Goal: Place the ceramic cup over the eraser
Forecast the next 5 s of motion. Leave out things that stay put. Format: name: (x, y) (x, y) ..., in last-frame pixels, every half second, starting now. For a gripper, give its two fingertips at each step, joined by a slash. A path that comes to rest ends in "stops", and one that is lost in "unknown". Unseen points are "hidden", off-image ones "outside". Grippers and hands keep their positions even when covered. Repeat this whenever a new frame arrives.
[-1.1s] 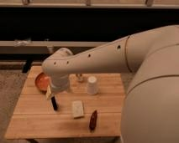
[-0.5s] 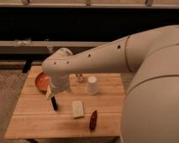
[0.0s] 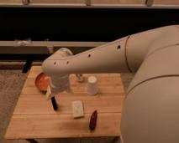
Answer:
white ceramic cup: (93, 85) (93, 85) (93, 85) (93, 85) (93, 85) (93, 85) (93, 85) (92, 86) (92, 87) (86, 85) (70, 84)
robot's right gripper: (49, 100)/(72, 93) (49, 100)/(72, 93) (50, 100)/(72, 93) (61, 93)/(81, 87) (73, 85)/(91, 80) (81, 83)/(98, 78) (84, 83)/(100, 79) (84, 84)/(99, 81) (89, 86)/(93, 85) (86, 82)/(87, 82) (69, 80)/(70, 79)

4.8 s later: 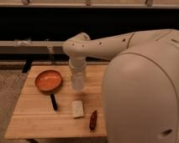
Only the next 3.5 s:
white ceramic cup: (78, 82) (59, 87) (49, 91) (51, 92) (53, 95) (55, 98) (56, 102) (57, 104)
robot's right gripper: (78, 79)/(79, 78) (58, 83)/(59, 82) (48, 87)/(49, 87) (49, 89)/(50, 88) (52, 91)/(53, 90) (49, 96)/(58, 91) (44, 104)/(62, 92) (44, 104)/(62, 93)

